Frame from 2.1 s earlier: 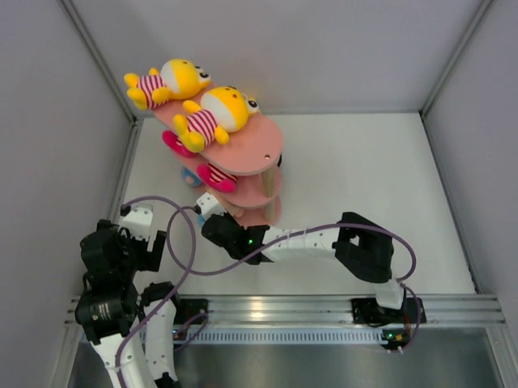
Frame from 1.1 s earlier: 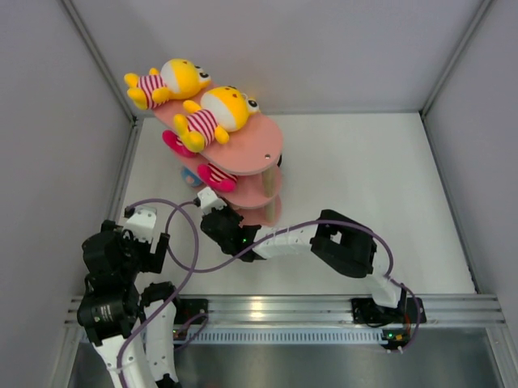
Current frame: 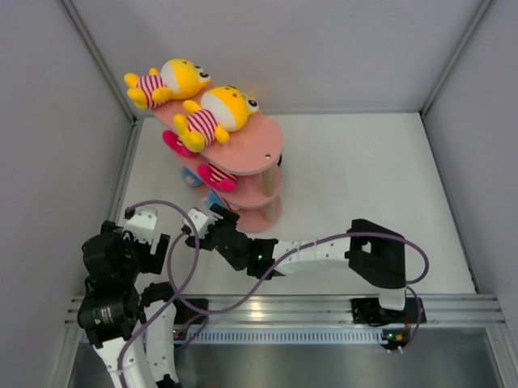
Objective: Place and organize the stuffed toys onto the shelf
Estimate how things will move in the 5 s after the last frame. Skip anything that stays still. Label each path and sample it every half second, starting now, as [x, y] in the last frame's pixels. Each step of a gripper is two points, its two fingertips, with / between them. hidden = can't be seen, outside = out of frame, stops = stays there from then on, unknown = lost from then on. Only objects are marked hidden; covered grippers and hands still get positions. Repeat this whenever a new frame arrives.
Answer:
boy doll with blue shorts: [261, 150] [261, 150] [261, 150] [261, 150] [261, 150] [310, 140] [319, 182] [277, 253] [217, 251] [201, 249] [184, 230]
robot's left gripper: [121, 240]/[157, 248] [123, 239]/[159, 247] [128, 239]/[162, 248] [129, 240]/[163, 249] [130, 239]/[163, 249] [136, 237]/[168, 249] [143, 229]/[176, 244] [165, 223]/[195, 244] [188, 236]/[213, 266] [196, 245]/[202, 252] [178, 230]/[180, 231]
robot's right gripper: [199, 227]/[214, 207] [245, 282]/[244, 251] [305, 213]/[323, 201] [292, 157]/[307, 161] [269, 158]/[276, 159] [324, 146]/[325, 146] [356, 178]/[357, 177] [293, 248]/[293, 247] [223, 237]/[223, 235] [207, 237]/[207, 236] [221, 227]/[225, 191]

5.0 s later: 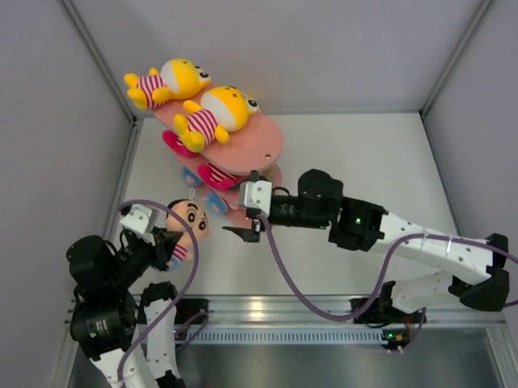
boy doll with blue shorts: [185, 230] [166, 216] [168, 216] [189, 233] [226, 258] [241, 238] [239, 224] [241, 215] [246, 210] stops
robot's left gripper: [178, 230]/[180, 231] [159, 214]/[162, 214] [162, 213]/[164, 213] [136, 219]/[170, 220] [99, 225]/[138, 219] [99, 224]/[138, 220] [100, 224]/[139, 220] stops
robot's right gripper: [221, 226]/[225, 191] [187, 262]/[196, 228] [166, 254]/[173, 236] [191, 254]/[192, 253] [242, 279]/[243, 278] [239, 255]/[239, 254] [235, 241]/[235, 240] [235, 228]/[236, 228] [246, 227]/[246, 226] [246, 220]/[246, 220] [235, 221]/[236, 220]

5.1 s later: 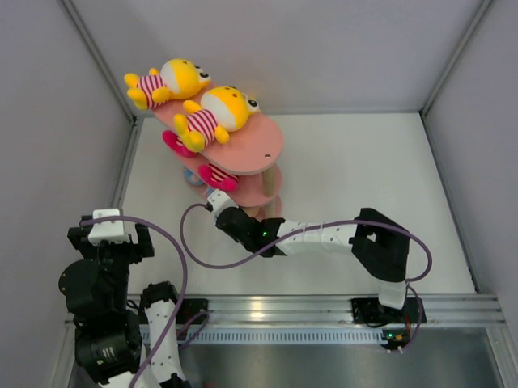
boy doll with blue shorts: [245, 208] [246, 207] [247, 209] [250, 204] [252, 201] [254, 201] stops
robot's left gripper: [103, 223]/[142, 220] [103, 223]/[142, 221] [104, 224]/[143, 222] [104, 224]/[143, 222] [104, 224]/[143, 222] [112, 227]/[148, 225] [111, 231]/[145, 228] [106, 230]/[140, 227] [111, 227]/[145, 226] stops
robot's right gripper: [234, 221]/[234, 220] [242, 223]/[242, 222] [247, 221]/[247, 220] [245, 220]/[249, 215] [242, 224]/[256, 211] [241, 225]/[254, 209] [200, 221]/[208, 203] [211, 204]/[215, 188] [220, 198]/[221, 192] [214, 188]/[215, 188] [209, 186]/[209, 184]

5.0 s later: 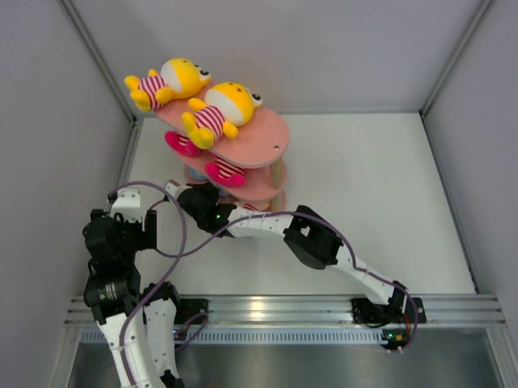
robot's left gripper: [113, 225]/[147, 225] [114, 227]/[149, 228] [117, 232]/[151, 232] [137, 242]/[170, 246] [140, 242]/[172, 246] [137, 237]/[169, 240] [136, 237]/[168, 240] [142, 233]/[174, 239] [146, 218]/[178, 234] [126, 223]/[161, 230] [123, 223]/[159, 231]
robot's right gripper: [209, 186]/[209, 184] [206, 200]/[211, 184] [207, 214]/[214, 196] [228, 239]/[231, 234] [233, 237]/[233, 235] [229, 227]/[230, 226] [234, 224]/[235, 222] [238, 224]/[239, 222] [243, 224]/[245, 220] [245, 220]/[248, 216] [241, 214]/[243, 211]

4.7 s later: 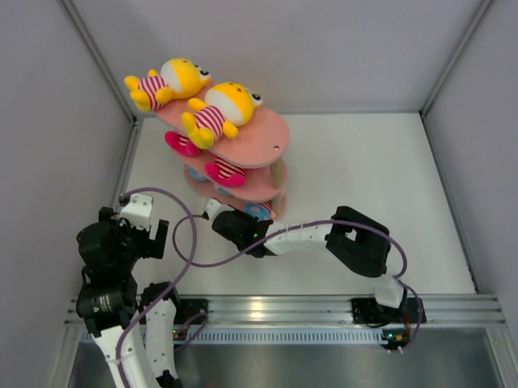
robot's left gripper: [124, 223]/[160, 231] [124, 224]/[159, 231] [119, 227]/[155, 233] [113, 229]/[150, 233] [115, 236]/[151, 241] [126, 239]/[159, 245] [126, 230]/[158, 237] [123, 225]/[154, 231] stops
robot's right gripper: [242, 217]/[244, 214] [238, 216]/[243, 208] [222, 233]/[230, 214] [228, 248]/[234, 225] [282, 273]/[284, 245] [332, 207]/[357, 198] [306, 129]/[324, 133] [261, 129]/[271, 136] [244, 130]/[254, 138] [248, 123]/[256, 131] [255, 129]/[255, 130]

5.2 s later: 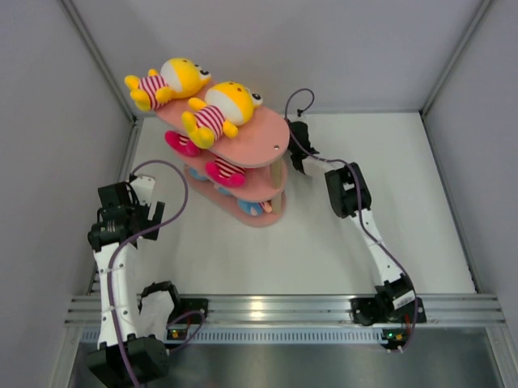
yellow plush with striped shirt: hidden [307, 100] [322, 91] [279, 145] [226, 211] [212, 232] [213, 235] [214, 246] [215, 249] [212, 239] [215, 210]
robot's left gripper: [120, 223]/[151, 229] [122, 203]/[153, 209] [130, 201]/[164, 211] [140, 205]/[179, 224] [160, 216]/[195, 240] [182, 227]/[199, 242] [192, 238]/[192, 238] [191, 249]/[191, 249] [191, 247]/[191, 247] [186, 241]/[186, 241] [167, 227]/[196, 244]
robot's right gripper: [260, 131]/[260, 131] [322, 97]/[322, 97] [334, 96]/[335, 95] [313, 163]/[314, 162] [258, 215]/[258, 214] [232, 245]/[232, 244] [250, 262]/[246, 221] [267, 257]/[264, 220] [253, 284]/[242, 245] [239, 277]/[235, 265] [250, 231]/[250, 229]

